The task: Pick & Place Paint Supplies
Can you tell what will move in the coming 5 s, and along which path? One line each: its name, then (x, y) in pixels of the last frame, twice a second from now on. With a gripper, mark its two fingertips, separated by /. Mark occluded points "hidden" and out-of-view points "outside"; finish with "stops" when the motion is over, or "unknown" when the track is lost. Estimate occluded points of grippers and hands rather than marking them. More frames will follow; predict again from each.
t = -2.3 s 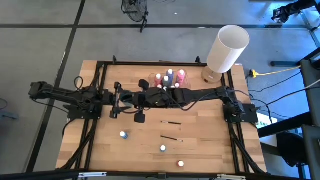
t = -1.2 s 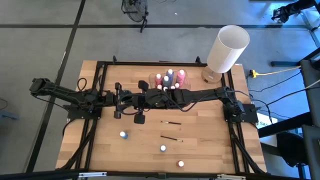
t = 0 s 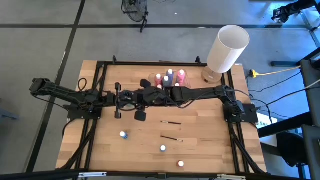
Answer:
robot's left gripper: (135, 99)/(135, 100) (134, 89)/(134, 90) (132, 83)/(132, 83) (131, 75)/(131, 75) (132, 77)/(132, 77) (131, 79)/(131, 80) (130, 77)/(130, 78) (130, 76)/(130, 77) (132, 84)/(132, 85) (126, 89)/(126, 89) (126, 92)/(126, 93)
robot's right gripper: (128, 103)/(129, 98) (144, 110)/(146, 102) (174, 122)/(179, 113) (182, 114)/(188, 105) (157, 118)/(156, 108) (198, 87)/(198, 79) (215, 101)/(213, 93) (222, 108)/(219, 101) (207, 124)/(205, 118) (204, 126)/(202, 120) (201, 121)/(199, 115)

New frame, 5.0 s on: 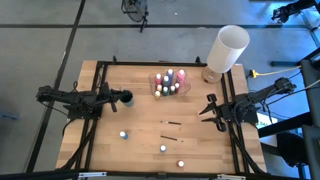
robot's left gripper: (126, 92)/(126, 93) (125, 92)/(126, 93) (125, 92)/(125, 93) (125, 92)/(126, 95) (124, 89)/(126, 93) (125, 89)/(126, 94) (128, 94)/(128, 100) (128, 97)/(127, 106) (134, 110)/(132, 119) (132, 116)/(130, 125) (125, 128)/(121, 137)
robot's right gripper: (201, 121)/(199, 115) (198, 120)/(196, 113) (197, 118)/(195, 112) stops

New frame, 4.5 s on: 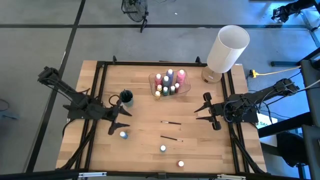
blue paint bottle with white cap: (124, 135) (124, 135) (124, 135) (124, 135) (124, 135) (124, 135) (124, 135) (125, 135) (126, 134) (126, 134) (131, 128)
robot's left gripper: (132, 116)/(130, 125) (125, 128)/(121, 137) (122, 126)/(119, 135) (122, 128)/(119, 137) (123, 130)/(120, 139) (126, 130)/(123, 139) (126, 130)/(123, 138) (125, 133)/(124, 137) (127, 132)/(126, 136) (128, 133)/(127, 137) (133, 124)/(133, 128)
robot's right gripper: (196, 119)/(194, 112) (195, 119)/(193, 113) (195, 119)/(193, 113) (193, 120)/(191, 114) (191, 121)/(189, 115) (191, 120)/(189, 114) (190, 119)/(189, 113) (190, 119)/(189, 113) (191, 122)/(189, 116) (191, 120)/(189, 114) (186, 117)/(185, 105)

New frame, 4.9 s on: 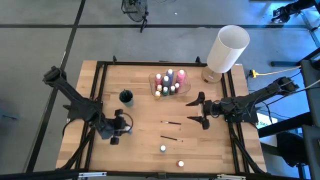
blue paint bottle with white cap: (129, 130) (140, 118) (149, 109) (153, 109) (157, 108) (160, 106) (161, 106) (162, 106) stops
robot's left gripper: (130, 127)/(130, 131) (146, 109)/(145, 114) (149, 105)/(148, 109) (151, 105)/(151, 109) (158, 106)/(158, 110) (160, 104)/(160, 108) (162, 103)/(161, 108) (163, 103)/(162, 107) (163, 102)/(162, 107) (162, 102)/(162, 107) (160, 97)/(160, 105)
robot's right gripper: (187, 117)/(186, 106) (183, 114)/(184, 101) (183, 111)/(184, 99) (174, 110)/(176, 97) (165, 110)/(166, 98) (163, 111)/(163, 100) (162, 110)/(162, 99) (161, 110)/(161, 100) (161, 109)/(161, 101) stops

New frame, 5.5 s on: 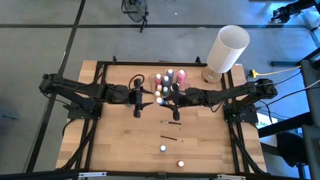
blue paint bottle with white cap: (161, 102) (161, 102) (161, 102) (161, 102) (161, 102) (161, 102) (155, 98) (153, 96) (155, 98) stops
robot's left gripper: (154, 94)/(154, 102) (157, 98)/(157, 107) (157, 96)/(157, 105) (162, 98)/(162, 106) (162, 100)/(162, 105) (162, 100)/(162, 104) (155, 93)/(155, 97) (152, 94)/(153, 98) (156, 96)/(156, 100) stops
robot's right gripper: (159, 105)/(160, 101) (159, 106)/(158, 102) (158, 106)/(158, 101) (158, 106)/(158, 102) (159, 106)/(158, 102) (159, 107)/(158, 101) (162, 109)/(161, 98) (160, 103)/(162, 91) (158, 104)/(159, 93) (158, 103)/(159, 92) (156, 101)/(158, 90)

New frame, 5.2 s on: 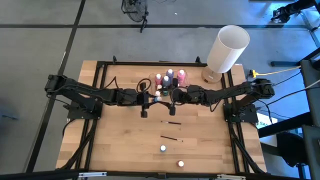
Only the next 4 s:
robot's right gripper: (156, 101)/(158, 90) (156, 101)/(158, 90) (156, 101)/(158, 91) (156, 101)/(158, 91) (156, 103)/(157, 94) stops

